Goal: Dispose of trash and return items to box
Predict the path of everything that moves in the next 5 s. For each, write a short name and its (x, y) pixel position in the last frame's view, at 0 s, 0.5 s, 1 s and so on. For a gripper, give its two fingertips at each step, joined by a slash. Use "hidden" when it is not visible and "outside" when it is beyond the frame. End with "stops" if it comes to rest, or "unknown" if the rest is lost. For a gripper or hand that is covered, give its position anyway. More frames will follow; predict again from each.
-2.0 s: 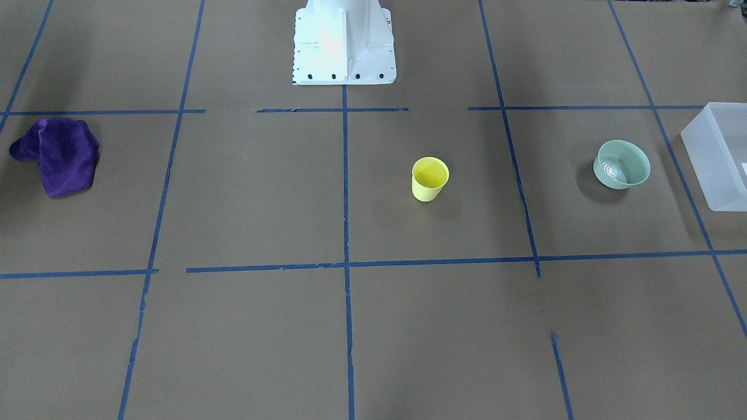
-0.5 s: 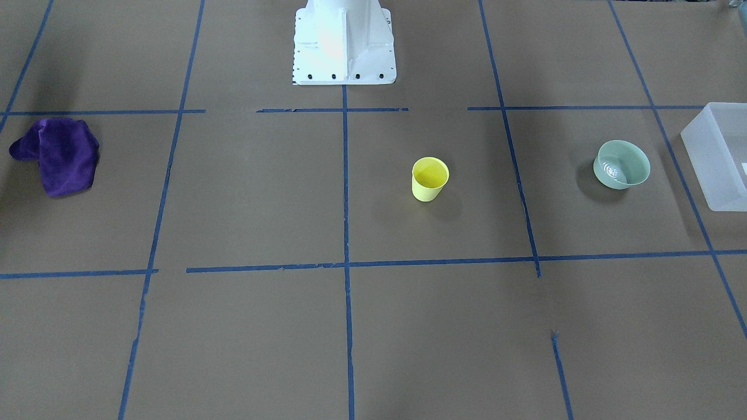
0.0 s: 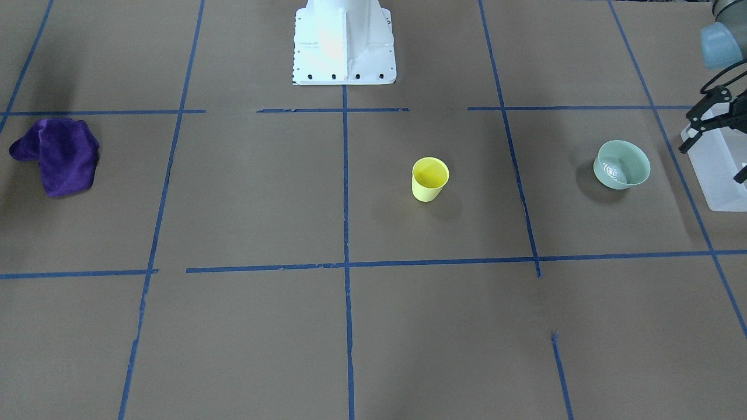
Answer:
yellow cup: (430, 178) (430, 178) (430, 178) (430, 178) (430, 176) (440, 173) (573, 168) (647, 166) hidden hidden hidden
robot's left gripper: (731, 181)/(680, 154) (597, 166)/(556, 143) (496, 157)/(461, 151) (465, 172)/(441, 174) (451, 175)/(442, 175) (460, 172)/(458, 172) (580, 180)/(579, 180) (740, 156)/(738, 155) outside outside outside

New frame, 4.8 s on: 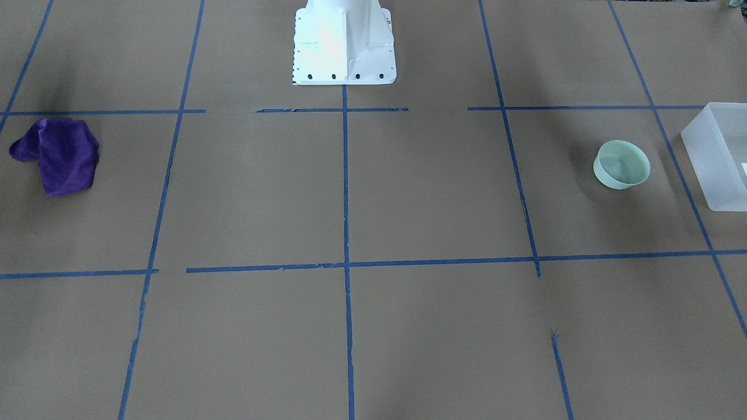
robot's left gripper: outside outside outside/(745, 126) outside/(745, 129) outside/(746, 126) outside outside stops
robot's right gripper: outside outside outside outside (8, 137)/outside (53, 129)/(5, 138) (71, 138)/(35, 145) (56, 150)/(53, 151) outside outside outside

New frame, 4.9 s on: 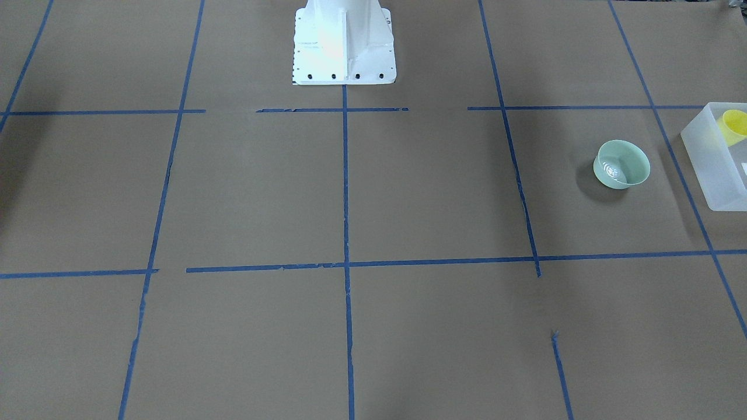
pale green bowl: (621, 165) (621, 165) (621, 165) (621, 165) (621, 165) (620, 164) (613, 164) (607, 150) (640, 135) (688, 138) (730, 153)
robot's left gripper: outside outside outside/(728, 152) (704, 159)/(661, 146) (677, 162)/(643, 153) (663, 166)/(638, 161) (636, 168)/(629, 168) (623, 157)/(622, 157) (662, 142)/(661, 142) outside outside
robot's right gripper: outside outside outside (6, 143)/outside (24, 145)/outside (24, 145)/outside (22, 146)/outside (21, 146)/outside (21, 146)/outside (20, 147)/outside (20, 153)/outside

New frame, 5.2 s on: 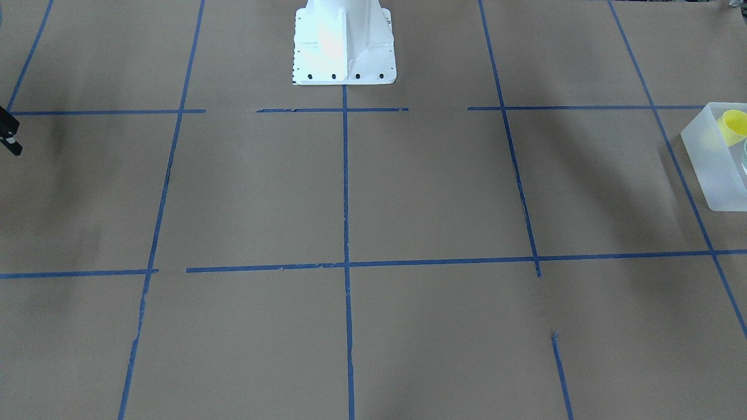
robot's right gripper: (20, 154)/outside (20, 154)/outside (14, 151)/outside outside outside outside stops

